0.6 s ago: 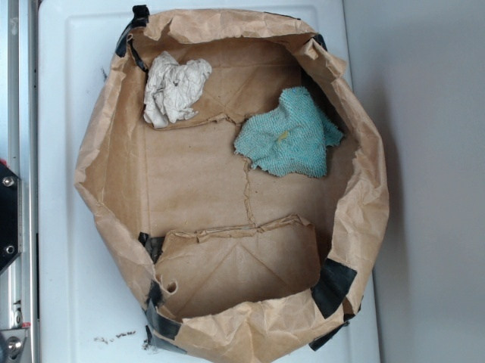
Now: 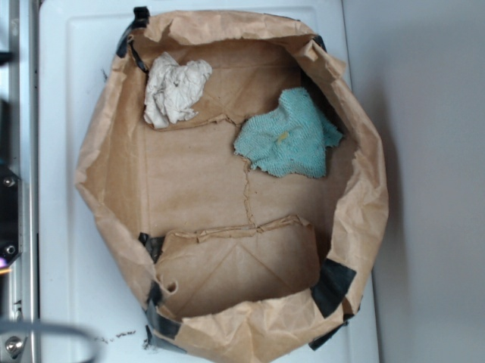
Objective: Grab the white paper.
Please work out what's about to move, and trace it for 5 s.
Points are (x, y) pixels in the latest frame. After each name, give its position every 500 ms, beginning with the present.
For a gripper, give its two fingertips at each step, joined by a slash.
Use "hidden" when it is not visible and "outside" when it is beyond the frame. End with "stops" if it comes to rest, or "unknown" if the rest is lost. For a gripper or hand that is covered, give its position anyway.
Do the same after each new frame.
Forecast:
robot's right gripper: (67, 152)/(52, 274) (177, 128)/(153, 237) (255, 111)/(212, 177) (211, 103)/(169, 158) (211, 81)/(173, 136) (218, 84)/(186, 134) (201, 99)/(186, 122) (200, 103)/(189, 119) (197, 52)/(170, 93) (207, 41)/(167, 102) (220, 52)/(183, 107)

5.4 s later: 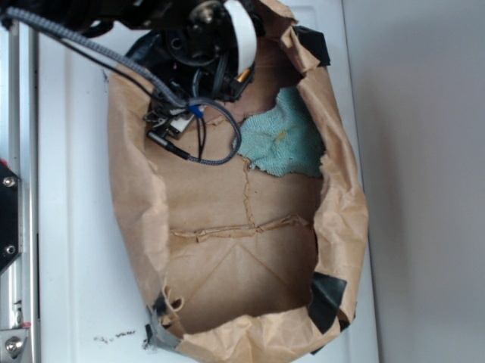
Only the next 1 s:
robot's right gripper: (215, 68)/(187, 112) (214, 77)/(195, 109) (237, 75)/(218, 106)

